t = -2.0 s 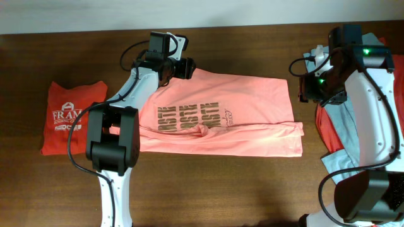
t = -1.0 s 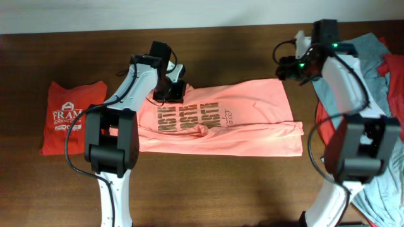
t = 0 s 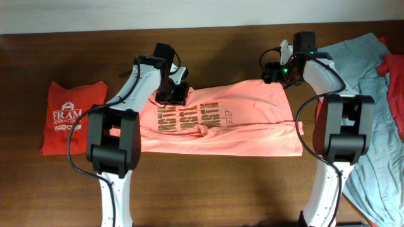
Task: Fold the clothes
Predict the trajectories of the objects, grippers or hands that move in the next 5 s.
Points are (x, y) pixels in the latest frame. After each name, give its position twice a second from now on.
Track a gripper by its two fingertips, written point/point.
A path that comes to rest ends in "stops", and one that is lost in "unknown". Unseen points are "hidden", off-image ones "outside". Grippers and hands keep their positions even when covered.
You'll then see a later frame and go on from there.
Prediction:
pink T-shirt: (213, 120) (213, 120) (213, 122) (211, 126) (210, 129) stops
robot's left gripper: (185, 103)/(185, 103) (185, 103)/(185, 103) (183, 104)/(184, 104) (180, 109)/(180, 109) (176, 119)/(180, 119) (174, 119)/(181, 119) (194, 110)/(199, 111) (191, 129)/(196, 130) (170, 112)/(180, 112) (128, 125)/(143, 120) (112, 128)/(133, 121)
robot's right gripper: (262, 76)/(281, 78) (271, 80)/(271, 80) (281, 86)/(281, 86) (289, 111)/(289, 112) (296, 121)/(296, 121) (296, 122)/(299, 122) stops

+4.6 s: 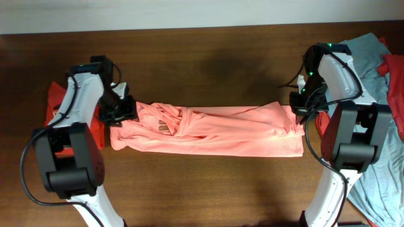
pink T-shirt: (210, 129) (210, 129) (211, 129) (203, 129) (198, 129) (199, 129) (194, 128) (182, 126) (188, 127) (196, 130) (197, 131)
robot's left gripper: (123, 125)/(139, 121) (116, 130)/(137, 123) (130, 124)/(140, 121) (122, 122)/(122, 122) (118, 122)/(132, 117) (115, 125)/(132, 121) (118, 123)/(118, 123) (97, 112)/(97, 112) (147, 107)/(148, 107) (167, 117)/(168, 117) (178, 121)/(187, 121)

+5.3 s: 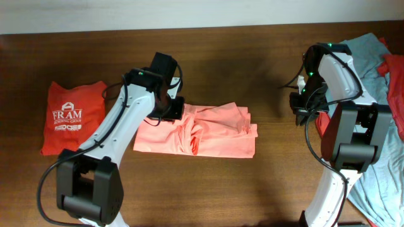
pink T-shirt: (197, 131) (197, 131) (197, 131) (197, 131) (196, 131) (209, 129) (235, 127) (222, 129) (207, 132) stops
robot's left gripper: (174, 118)/(175, 118) (179, 120)/(181, 120) (182, 110)/(187, 111) (183, 102)/(188, 103) (181, 110)/(186, 110) (179, 115)/(184, 116) (162, 117)/(167, 117) (163, 118)/(169, 117) stops
robot's right gripper: (297, 124)/(300, 125) (284, 123)/(292, 125) (263, 124)/(280, 126) (244, 134)/(261, 138) (235, 132)/(249, 136) (246, 136)/(246, 136) (284, 120)/(284, 120) (230, 122)/(231, 122) (196, 130)/(198, 129) (187, 134)/(193, 129) (197, 135)/(208, 128)

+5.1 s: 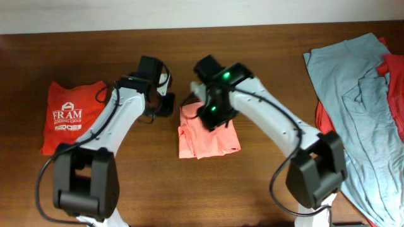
pink T-shirt: (208, 131) (208, 130) (208, 131) (208, 133) (211, 139) (219, 140) (219, 140) (220, 141) (212, 137) (172, 115) (128, 101)
robot's left gripper: (167, 108)/(172, 109) (202, 101)/(207, 103) (202, 113)/(206, 115) (192, 116)/(197, 118) (189, 137)/(190, 137) (197, 135)/(197, 135) (179, 109)/(200, 113) (190, 126)/(208, 129) (205, 135)/(205, 135) (172, 113)/(173, 113) (116, 91)/(117, 91)
robot's right gripper: (208, 126)/(220, 119) (226, 130)/(229, 129) (221, 150)/(225, 149) (223, 150)/(228, 149) (244, 129)/(251, 128) (249, 115)/(257, 114) (256, 107)/(265, 106) (257, 108)/(266, 107) (258, 110)/(267, 109) (276, 109)/(285, 109) (288, 111)/(297, 110)

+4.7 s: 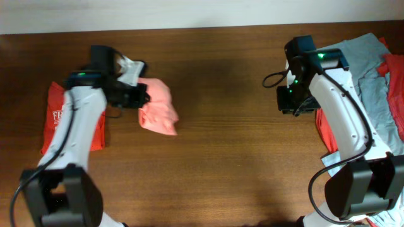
pink T-shirt: (156, 106) (109, 97) (81, 98) (78, 106) (77, 111) (76, 113) (75, 115) (73, 116) (72, 116) (73, 116) (77, 115)
robot's left gripper: (147, 98)/(148, 98) (101, 88)/(102, 88) (64, 95)/(65, 95) (61, 102)/(64, 101) (58, 103)/(65, 101) (58, 103)/(65, 101) (57, 104)/(63, 101) (42, 99)/(49, 96) (43, 98)/(44, 97) (46, 102)/(46, 102) (80, 122)/(80, 122)

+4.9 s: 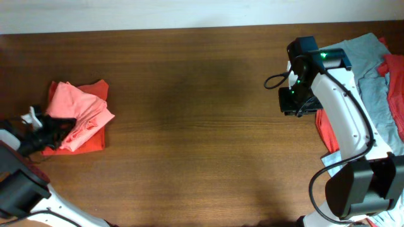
robot's left gripper: (77, 120)/(77, 120) (78, 117)/(78, 114) (39, 90)/(47, 87) (53, 113)/(65, 106) (43, 147)/(54, 135) (50, 149)/(61, 137) (57, 144)/(67, 134) (55, 146)/(67, 134) (71, 139)/(74, 136) (78, 130)/(78, 129) (81, 129)/(81, 129)

